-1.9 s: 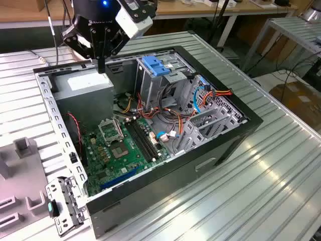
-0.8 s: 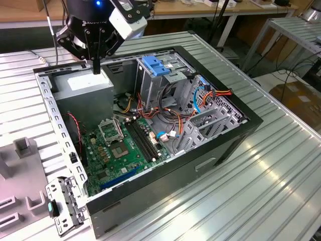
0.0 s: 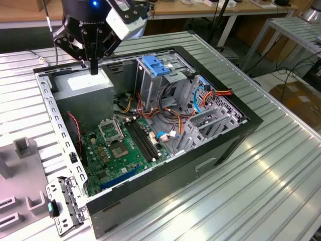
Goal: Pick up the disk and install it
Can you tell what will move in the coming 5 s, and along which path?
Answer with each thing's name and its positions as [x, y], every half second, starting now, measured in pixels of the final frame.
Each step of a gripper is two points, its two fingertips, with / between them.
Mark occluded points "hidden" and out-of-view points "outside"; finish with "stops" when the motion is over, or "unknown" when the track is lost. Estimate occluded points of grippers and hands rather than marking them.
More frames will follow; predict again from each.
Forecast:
gripper: [95, 73]/[95, 73] [93, 74]/[93, 74] [92, 74]/[91, 74] [90, 75]/[90, 75] [89, 75]/[89, 75] [88, 75]/[87, 75] [86, 76]/[86, 76] [84, 76]/[84, 76] [83, 77]/[82, 77] [81, 77]/[81, 77] [79, 78]/[79, 78]

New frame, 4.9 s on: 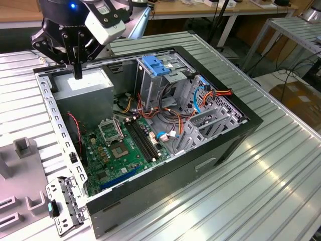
gripper: [80, 78]/[79, 78] [78, 78]/[78, 78] [76, 79]/[75, 79] [73, 80]/[73, 80] [71, 80]/[71, 80] [69, 81]/[69, 81] [67, 82]/[66, 82] [65, 82]/[64, 82] [62, 83]/[62, 83] [60, 84]/[59, 84] [57, 85]/[57, 85]

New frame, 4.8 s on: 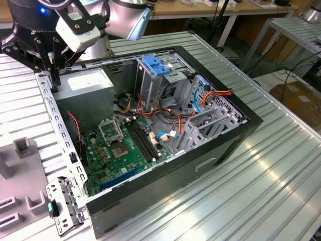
gripper: [58, 84]/[58, 84] [56, 85]/[56, 85] [54, 86]/[54, 86] [51, 86]/[51, 86] [47, 88]/[47, 88] [42, 89]/[41, 89] [34, 91]/[34, 91] [28, 92]/[28, 92] [24, 93]/[24, 94] [22, 94]/[22, 94] [15, 95]/[14, 95]

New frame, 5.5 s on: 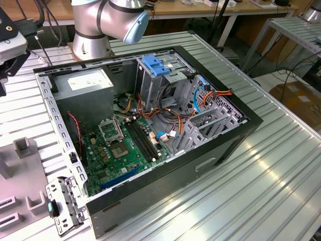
gripper: [3, 96]/[3, 96] outside outside outside outside outside outside outside outside outside outside

